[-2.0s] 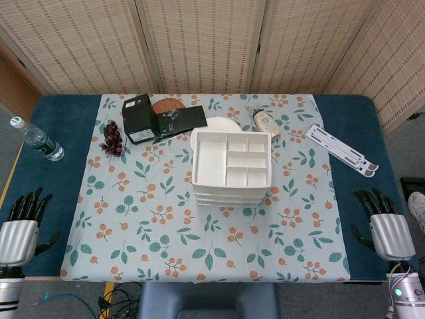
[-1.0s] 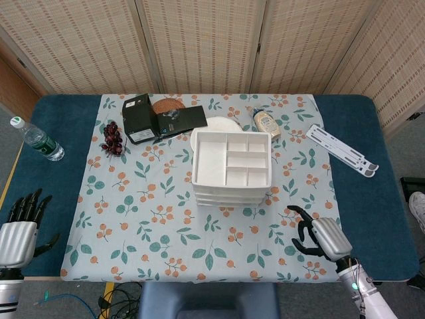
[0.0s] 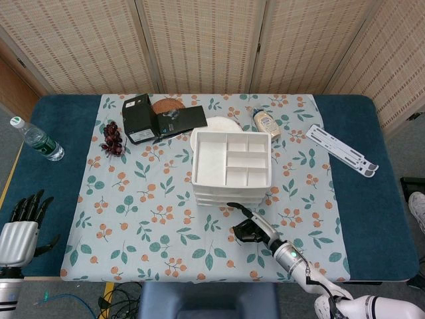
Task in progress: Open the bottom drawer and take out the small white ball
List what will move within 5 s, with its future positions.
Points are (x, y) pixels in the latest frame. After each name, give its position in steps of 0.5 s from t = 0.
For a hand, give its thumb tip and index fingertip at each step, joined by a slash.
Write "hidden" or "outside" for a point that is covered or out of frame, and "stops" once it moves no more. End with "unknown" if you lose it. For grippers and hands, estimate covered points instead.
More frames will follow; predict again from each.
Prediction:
left robot hand: (59, 235)/(53, 197) (61, 233)/(55, 196) (61, 233)/(55, 196) (61, 234)/(55, 196) (62, 233)/(56, 196) (62, 235)/(57, 197) (62, 235)/(58, 197) (67, 233)/(63, 196) stops
right robot hand: (234, 228)/(227, 204) (230, 222)/(224, 200) (223, 222)/(217, 200) (220, 222)/(213, 201) (221, 225)/(213, 205) (224, 229)/(213, 211) (230, 239)/(217, 219) (248, 234)/(235, 209) (253, 227)/(241, 201) (248, 224)/(236, 201) (244, 225)/(231, 205)

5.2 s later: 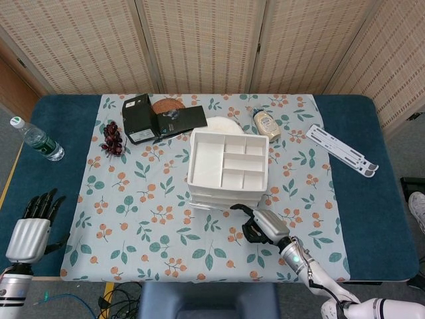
clear plastic drawer: (224, 192) (222, 204) (220, 215) (220, 220) stops
right robot hand: (243, 226)/(230, 208) (240, 238)/(226, 222) (238, 249)/(223, 234) (241, 254)/(225, 238) (245, 252)/(228, 231) (243, 240)/(223, 220) (228, 234)/(212, 219) (217, 228)/(205, 219) (220, 224)/(213, 215) (224, 223)/(216, 213) (226, 222)/(220, 213)

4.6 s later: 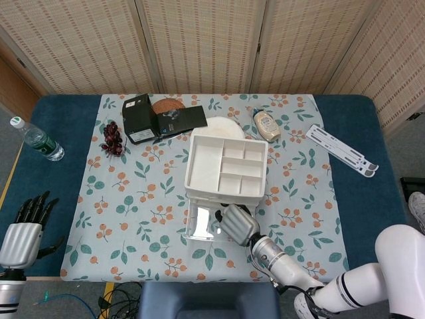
right robot hand: (224, 223)/(217, 213) (226, 222)/(221, 213) (229, 224)/(222, 215) (233, 223)/(226, 213) (236, 222)/(230, 212) (234, 222)/(228, 213) (229, 225)/(223, 216) (234, 226)/(228, 217) (243, 226)/(237, 218) (233, 225)/(227, 217) (222, 225)/(214, 216)

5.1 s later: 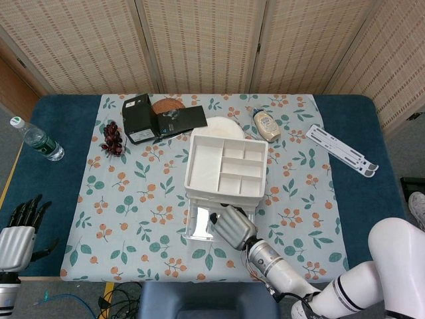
right robot hand: (220, 225)/(212, 215) (215, 224)/(202, 211) (212, 226)/(198, 213) (211, 224)/(196, 211) (215, 223)/(205, 214) (214, 223)/(206, 216) (213, 223)/(207, 217) (214, 223)/(208, 217) (214, 223)/(208, 216) (211, 222)/(205, 215) (217, 222)/(207, 214)

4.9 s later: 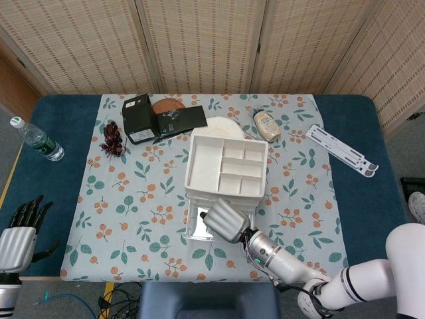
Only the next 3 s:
left robot hand: (60, 240)/(52, 203) (66, 239)/(60, 201) (70, 237)/(66, 199) (70, 237)/(65, 200) (71, 237)/(66, 200) (72, 235)/(68, 198) (73, 235)/(69, 197)
right robot hand: (210, 222)/(201, 214) (243, 225)/(232, 213) (278, 227)/(268, 214) (273, 231)/(264, 215) (273, 232)/(263, 213) (298, 226)/(290, 210) (327, 219)/(327, 212)

